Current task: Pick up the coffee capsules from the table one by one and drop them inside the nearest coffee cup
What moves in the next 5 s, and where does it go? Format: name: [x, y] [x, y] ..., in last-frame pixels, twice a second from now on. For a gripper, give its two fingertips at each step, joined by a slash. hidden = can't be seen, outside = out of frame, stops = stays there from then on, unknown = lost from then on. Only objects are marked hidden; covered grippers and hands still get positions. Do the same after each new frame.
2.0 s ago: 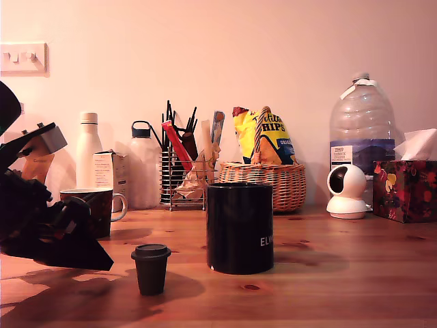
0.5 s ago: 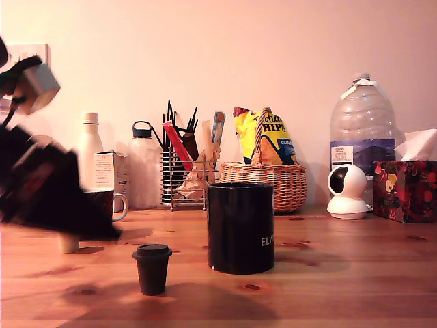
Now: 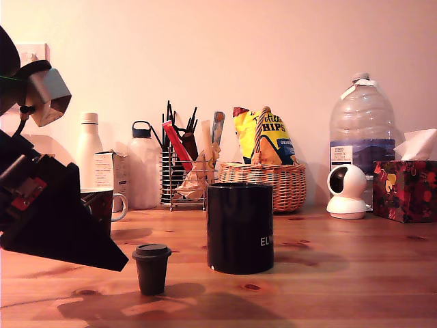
black cup-shaped coffee capsule: [152, 269] [152, 269] [152, 269] [152, 269] [152, 269] [165, 223] [175, 182] [184, 141] [199, 113] [229, 135] [233, 150]
gripper: [103, 261]/[122, 264] [126, 273]/[146, 279] [142, 273]/[163, 282] [142, 271]/[161, 279] [149, 274]/[159, 278] [161, 238]/[171, 238] [154, 155]/[163, 149] [161, 132]/[171, 123] [199, 122]/[211, 114] [229, 149]/[242, 144] [234, 169]/[247, 166]

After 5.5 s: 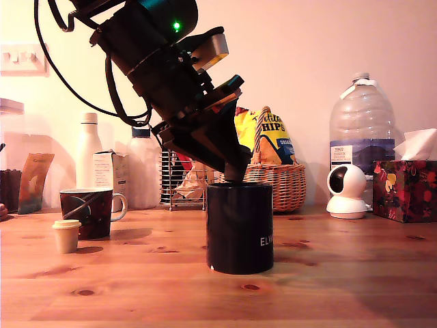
gripper: [232, 172]/[245, 169] [219, 176]/[248, 171] [217, 161]/[250, 153] [182, 126]/[190, 124] [113, 139]/[113, 139] [44, 198]/[45, 198] [19, 212]/[28, 212] [24, 210]/[61, 210] [25, 225]/[70, 225] [49, 239]/[90, 239] [57, 237]/[97, 237]

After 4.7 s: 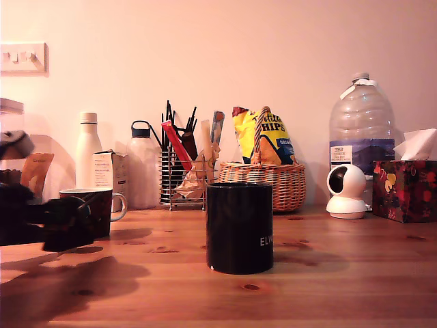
cream cup-shaped coffee capsule: hidden hidden hidden hidden [72, 191] [73, 159] [78, 153] [83, 160] hidden hidden hidden
gripper: [54, 241]/[94, 241] [58, 238]/[97, 238] [70, 238]/[85, 238] [78, 239]/[90, 238] [67, 193]/[79, 191] [63, 181]/[76, 178] [75, 137]/[88, 134] [79, 167]/[92, 165] [76, 165]/[88, 163] [61, 166]/[89, 162] [65, 145]/[75, 143]

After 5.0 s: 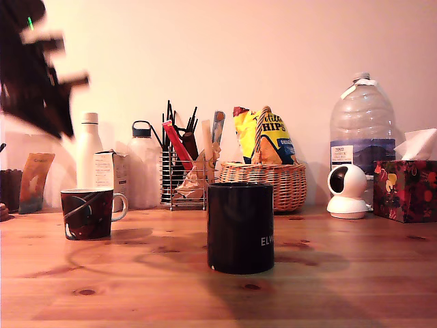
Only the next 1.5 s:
gripper: [65, 145]/[75, 143] [53, 93]/[53, 93] [12, 117]/[12, 117] outside

